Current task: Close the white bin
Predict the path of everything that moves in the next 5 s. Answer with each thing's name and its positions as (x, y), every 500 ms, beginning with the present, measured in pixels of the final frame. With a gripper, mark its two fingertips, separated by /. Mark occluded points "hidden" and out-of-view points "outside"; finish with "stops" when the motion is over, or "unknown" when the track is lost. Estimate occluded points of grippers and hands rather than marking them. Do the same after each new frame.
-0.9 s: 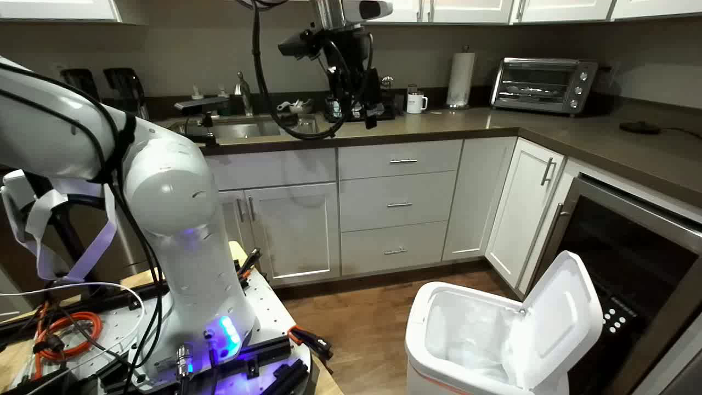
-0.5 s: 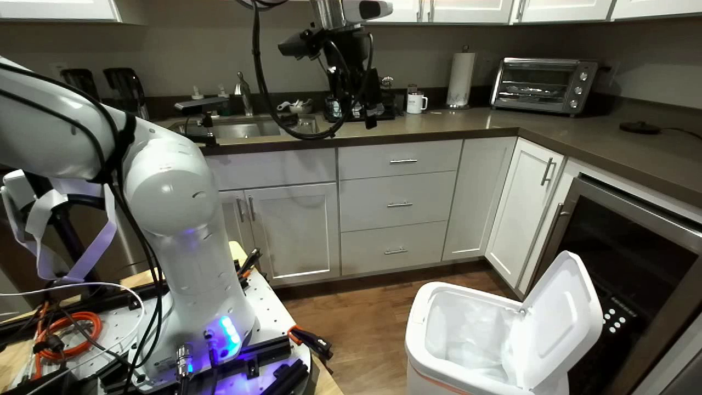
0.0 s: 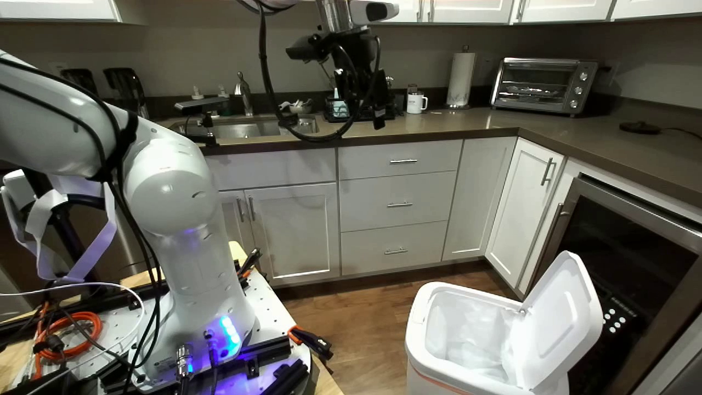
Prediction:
white bin lid: (555, 320) (555, 320) (555, 320) (555, 320) (555, 320) (555, 320) (555, 320) (556, 320) (546, 319) (524, 317) (509, 322)
gripper: (381, 128)/(358, 121) (447, 157)/(423, 148) (514, 179)/(491, 169) (571, 191)/(550, 182) (618, 210)/(599, 200) (644, 253)/(631, 238) (625, 288)/(618, 268) (599, 291)/(594, 277) (590, 289)/(589, 285) (536, 290)/(536, 290) (482, 283)/(482, 283)

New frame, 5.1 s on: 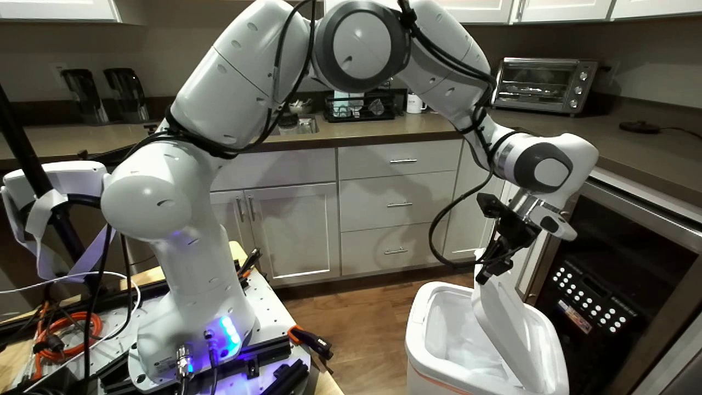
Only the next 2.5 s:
white bin lid: (508, 323) (496, 329) (488, 335) stops
gripper: (479, 283)/(479, 283) (456, 305)/(456, 305) (437, 318)/(437, 318) (442, 303)/(442, 303) (446, 323)/(446, 322) (460, 314)/(460, 314)

